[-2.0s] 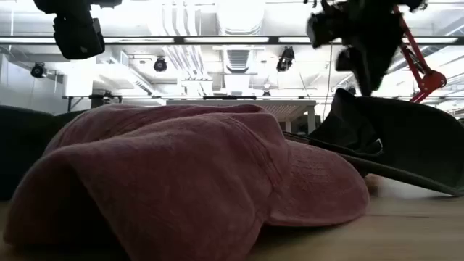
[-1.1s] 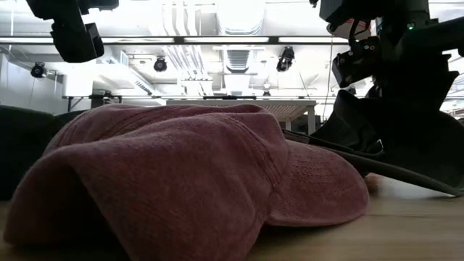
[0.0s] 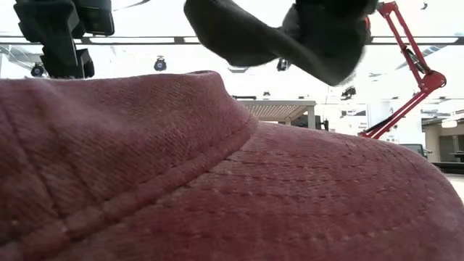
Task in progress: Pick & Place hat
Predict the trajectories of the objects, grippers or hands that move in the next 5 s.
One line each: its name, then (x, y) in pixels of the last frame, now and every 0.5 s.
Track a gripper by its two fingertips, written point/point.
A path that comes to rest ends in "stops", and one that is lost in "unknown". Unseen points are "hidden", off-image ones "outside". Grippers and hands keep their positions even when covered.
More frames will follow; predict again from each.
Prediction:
black baseball cap: (277, 38) (248, 32) (265, 72) (267, 85) (270, 94) stops
robot's left gripper: (79, 69)/(72, 49) (85, 64)/(78, 44) (88, 68)/(82, 49) (93, 66)/(86, 47) (94, 66)/(88, 46) (91, 70)/(86, 51) (91, 71)/(85, 51) (89, 75)/(84, 56) (124, 73)/(119, 58) (170, 32)/(171, 13) (166, 46)/(168, 28)
robot's right gripper: (326, 52)/(326, 52) (272, 44)/(273, 44) (283, 77)/(283, 77) (285, 93)/(285, 94) (282, 90)/(287, 95) (282, 87)/(289, 95) (296, 88)/(304, 94) (323, 75)/(331, 81) (366, 82)/(375, 91) (381, 86)/(392, 99) (371, 129)/(390, 144)

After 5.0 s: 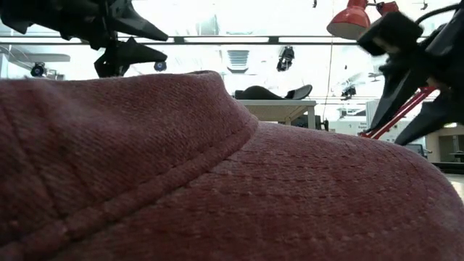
dark gray baseball cap: hidden hidden (301, 136) (284, 81) (282, 37) (279, 34) (273, 33) (268, 45) (265, 64) (271, 72) (270, 73)
robot's left gripper: (166, 46)/(168, 28) (165, 48)/(166, 30) (162, 51)/(163, 33) (162, 50)/(162, 31) (160, 50)/(160, 30) (160, 49)/(161, 28) (166, 41)/(168, 20) (169, 38)/(173, 18) stops
robot's right gripper: (371, 129)/(390, 144) (327, 157)/(351, 176) (325, 158)/(326, 159) (330, 86)/(331, 87) (331, 34)/(331, 34) (315, 37)/(315, 37) (299, 45)/(299, 45) (293, 44)/(293, 44) (291, 67)/(291, 67) (299, 75)/(299, 75) (296, 76)/(297, 76)

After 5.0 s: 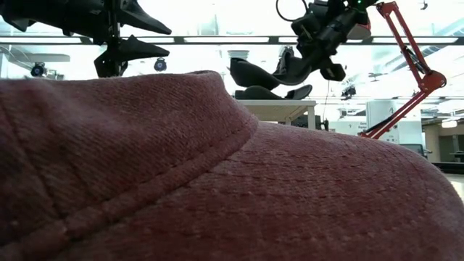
pink baseball cap: (207, 176) (207, 176) (207, 176) (207, 176) (207, 176) (207, 176) (207, 176) (207, 176) (207, 176) (209, 172) (213, 160)
dark gray baseball cap: (270, 73) (269, 73) (269, 77) (269, 81) (270, 86) (270, 86) (270, 86) (270, 86) (270, 86) (270, 86) hidden
robot's left gripper: (169, 41)/(172, 22) (169, 41)/(172, 22) (169, 41)/(172, 22) (168, 41)/(172, 22) (164, 39)/(165, 20) (132, 47)/(125, 28) (106, 4)/outside outside outside outside outside
robot's right gripper: (296, 76)/(297, 76) (294, 77)/(294, 78) (293, 77)/(298, 84) (296, 67)/(301, 75) (316, 57)/(320, 64) (342, 65)/(347, 70) (325, 77)/(329, 84) (318, 78)/(320, 87) (308, 66)/(309, 77) (304, 57)/(304, 67) (305, 56)/(305, 67)

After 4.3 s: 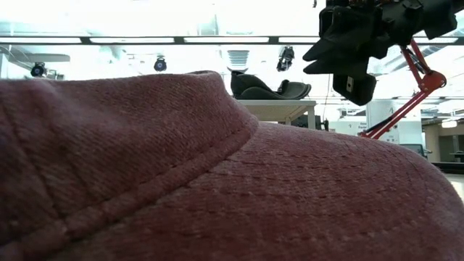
pink baseball cap: (207, 176) (211, 165) (216, 153) (221, 141) stops
robot's left gripper: outside outside outside outside (61, 11)/(62, 9) (165, 2)/outside outside outside outside outside outside
robot's right gripper: (304, 59)/(305, 68) (305, 56)/(305, 67) (305, 58)/(305, 66) (304, 57)/(304, 65) (292, 25)/(291, 33) (283, 11)/(283, 19) (272, 0)/(272, 10) (248, 1)/(250, 17) outside (238, 2)/(241, 12) outside/(242, 11)

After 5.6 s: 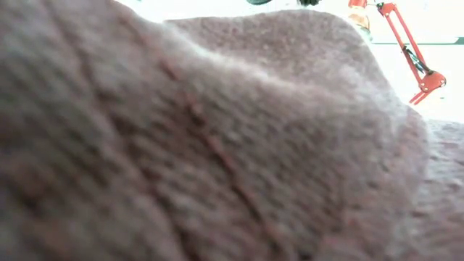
robot's left gripper: outside outside outside outside outside outside (142, 15)/(142, 3) (141, 17)/(141, 6) (141, 18)/(141, 6) (141, 25)/(141, 14) (136, 47)/(138, 37)
robot's right gripper: outside/(246, 19) outside outside outside (260, 34)/(260, 35) (265, 55)/(265, 55) (263, 70)/(263, 70) (272, 59)/(273, 59) (274, 57)/(278, 66) (275, 56)/(281, 69) (289, 66)/(295, 76)

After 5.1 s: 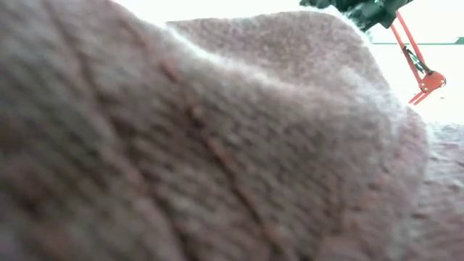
robot's left gripper: (136, 47)/(138, 37) (113, 102)/(111, 98) (130, 98)/(125, 96) (154, 112)/(152, 118) (166, 123)/(162, 130) (151, 126)/(147, 135) (155, 136)/(151, 147) (158, 131)/(155, 143) (169, 122)/(168, 133) (170, 124)/(170, 134) (170, 130)/(168, 141)
robot's right gripper: (290, 59)/(295, 70) (292, 54)/(297, 61) (294, 63)/(298, 67) (310, 69)/(312, 72) (315, 68)/(315, 70) (327, 67)/(326, 71) (329, 69)/(329, 72) (331, 69)/(330, 71) (330, 69)/(330, 71) (332, 67)/(332, 70) (337, 62)/(336, 65)

